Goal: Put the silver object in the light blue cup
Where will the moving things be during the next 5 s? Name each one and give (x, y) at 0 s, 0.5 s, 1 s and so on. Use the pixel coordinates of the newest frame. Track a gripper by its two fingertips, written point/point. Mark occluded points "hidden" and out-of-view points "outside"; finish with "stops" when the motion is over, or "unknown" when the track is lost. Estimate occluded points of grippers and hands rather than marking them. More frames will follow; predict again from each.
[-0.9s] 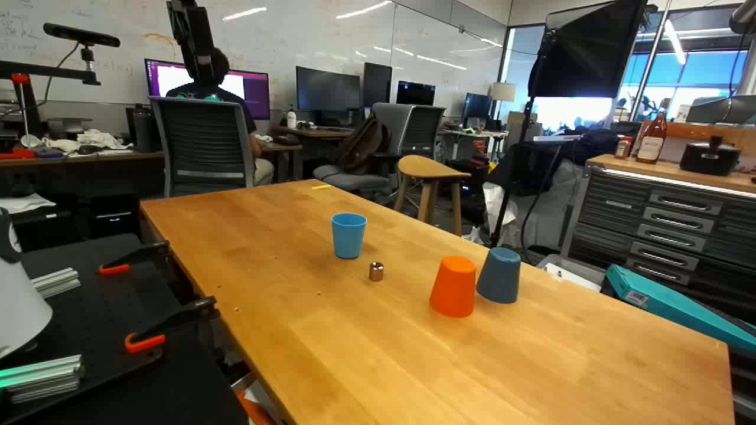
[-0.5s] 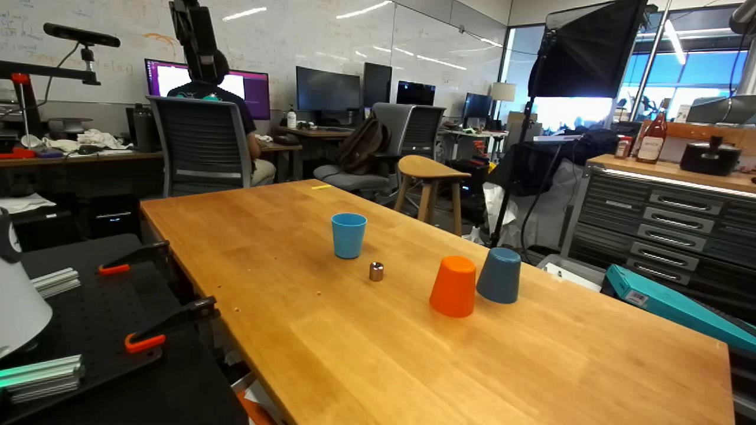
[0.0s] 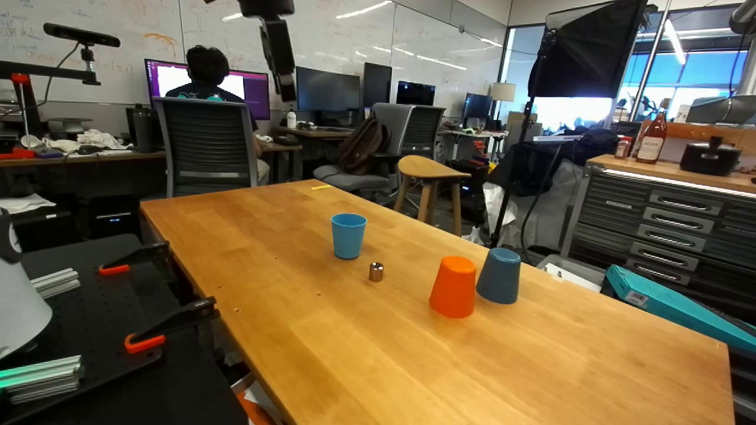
small silver metal cylinder: (376, 272) (376, 272) (376, 272) (376, 272) (376, 272) (376, 272) (378, 268) (363, 232) (354, 216) (348, 207) (351, 219)
gripper: (291, 102)/(285, 96) (330, 185)/(334, 172) (340, 215)/(352, 200) (362, 245)/(377, 229) (364, 267)/(380, 250) (366, 280)/(380, 266) (374, 276)/(380, 270) (360, 243)/(364, 238) (345, 200)/(349, 196) (342, 212)/(346, 207) (347, 227)/(352, 222)

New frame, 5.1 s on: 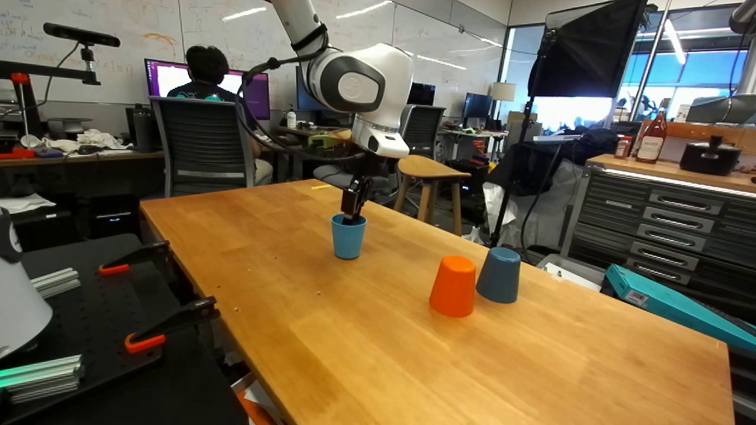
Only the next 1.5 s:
gripper: (347, 228)/(353, 222) (351, 222)/(352, 221) (333, 186)/(334, 184) (346, 133)/(332, 141)

